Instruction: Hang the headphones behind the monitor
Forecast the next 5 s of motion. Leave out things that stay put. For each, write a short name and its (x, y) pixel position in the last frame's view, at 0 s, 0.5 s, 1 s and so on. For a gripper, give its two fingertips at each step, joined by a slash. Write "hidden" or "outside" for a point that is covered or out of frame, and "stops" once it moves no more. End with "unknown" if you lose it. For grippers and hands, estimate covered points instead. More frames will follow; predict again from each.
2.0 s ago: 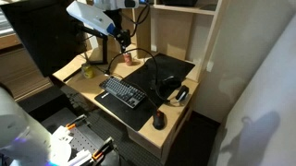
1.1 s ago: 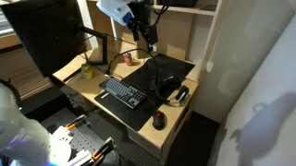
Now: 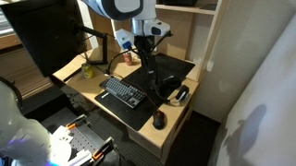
black and white headphones: (173, 89) (173, 89) (173, 89) (173, 89) (173, 89) (173, 89) (173, 89) (174, 89) (178, 87) (180, 74) (166, 40)
gripper: (150, 77)/(144, 67) (151, 91)/(151, 81) (151, 93)/(153, 83) (156, 95)/(163, 86) (158, 95)/(165, 87) (161, 101)/(167, 92) (161, 105)/(166, 98) (165, 103)/(167, 100) (167, 100)/(169, 98) (171, 88)/(172, 85) (160, 53)/(161, 50)

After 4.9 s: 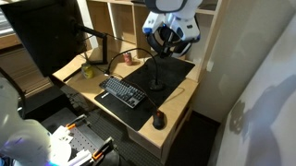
black and white headphones: (169, 42) (145, 30) (119, 18) (93, 15) (77, 10) (74, 14) (76, 17) (81, 20) (86, 23) (89, 27) (89, 31)
gripper: (162, 58)/(162, 55) (146, 48)/(147, 45) (105, 28)/(105, 26) (84, 25)/(84, 23) (67, 16)/(67, 14) (63, 16)/(64, 15) (65, 16)/(66, 16) (68, 10)/(70, 11) (73, 13)/(75, 14) (78, 16)/(79, 17) (78, 23)/(79, 24)

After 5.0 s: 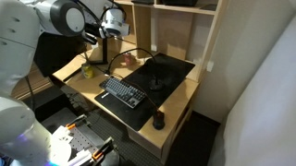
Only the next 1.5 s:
black and white headphones: (89, 31) (91, 35) (93, 39) (95, 41)
gripper: (78, 23)/(79, 24) (81, 31)/(82, 32) (82, 34)/(88, 37) (84, 34)/(93, 37)

